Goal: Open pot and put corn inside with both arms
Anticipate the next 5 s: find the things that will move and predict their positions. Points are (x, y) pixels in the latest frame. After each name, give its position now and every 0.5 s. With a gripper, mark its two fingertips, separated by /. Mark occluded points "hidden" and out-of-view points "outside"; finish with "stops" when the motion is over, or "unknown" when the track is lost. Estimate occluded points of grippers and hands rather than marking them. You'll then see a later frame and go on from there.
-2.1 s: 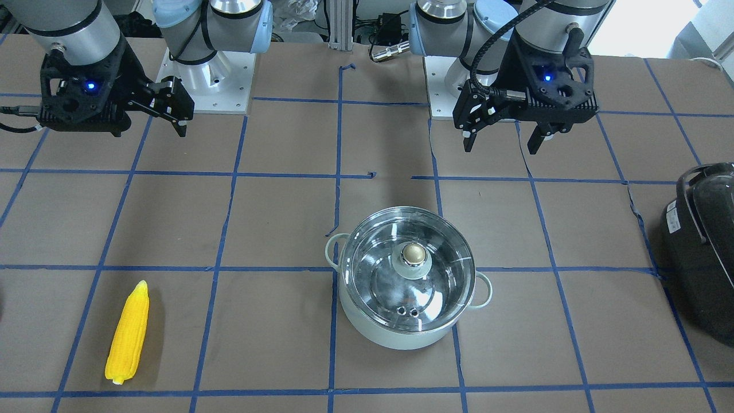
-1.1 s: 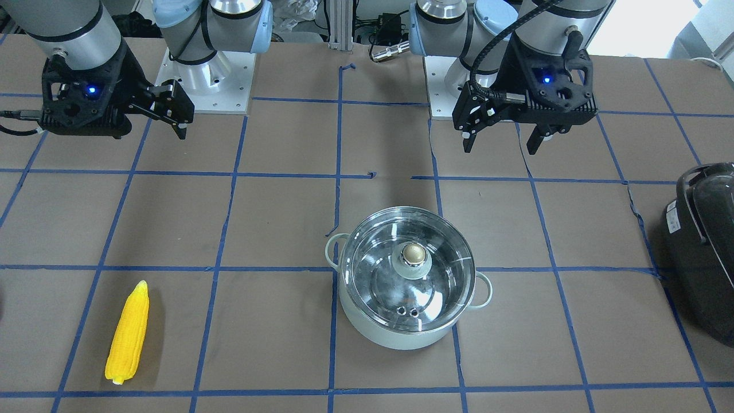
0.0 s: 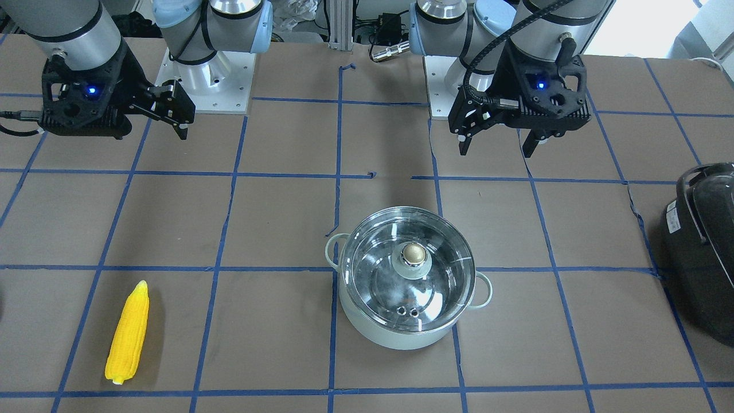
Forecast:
yellow corn cob: (127, 333) (127, 333) (127, 333) (127, 333) (127, 333) (127, 333) (127, 333) (127, 333) (127, 333) (127, 333) (158, 325)
glass pot lid: (408, 267) (408, 267) (408, 267) (408, 267) (408, 267) (408, 267) (408, 267) (408, 267) (408, 267) (407, 266) (468, 268)
robot's left gripper: (523, 154)/(465, 151) (525, 154)/(467, 152) (522, 159)/(464, 158) (507, 172)/(451, 174) (449, 227)/(395, 227) (435, 256)/(384, 256) (431, 259)/(385, 260) (429, 260)/(388, 260) (427, 260)/(391, 260) (423, 259)/(396, 260) (455, 252)/(427, 253)
robot's right gripper: (185, 133)/(125, 133) (184, 134)/(125, 133) (184, 134)/(125, 133) (185, 135)/(126, 134) (182, 147)/(124, 145) (150, 227)/(93, 225) (142, 288)/(88, 285) (145, 310)/(95, 306) (155, 318)/(108, 314) (153, 321)/(119, 318) (141, 324)/(124, 323)

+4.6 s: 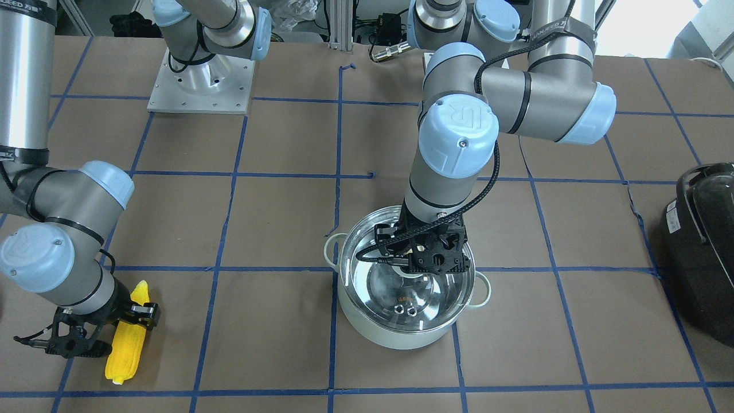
yellow corn cob: (127, 333) (162, 324) (196, 316) (244, 306) (335, 290) (401, 278) (407, 278) (403, 280) stops
glass pot lid: (407, 266) (475, 269) (542, 271) (591, 275) (585, 281) (581, 285) (580, 284) (572, 279) (564, 275) stops
robot's left gripper: (423, 259)/(397, 259) (463, 252)/(436, 253) (575, 261)/(548, 264) (616, 271)/(593, 273) (600, 280)/(579, 281) (596, 280)/(576, 281) (597, 279)/(576, 280) (589, 276)/(568, 277) (580, 270)/(559, 271) (598, 267)/(558, 268) (581, 241)/(532, 241)
robot's right gripper: (151, 321)/(121, 319) (140, 325)/(124, 323) (154, 316)/(136, 314) (285, 281)/(267, 279) (373, 257)/(356, 257) (405, 262)/(389, 263) (419, 257)/(384, 260) (412, 252)/(361, 255) (304, 248)/(249, 239) (226, 203)/(169, 194) (191, 156)/(131, 150)

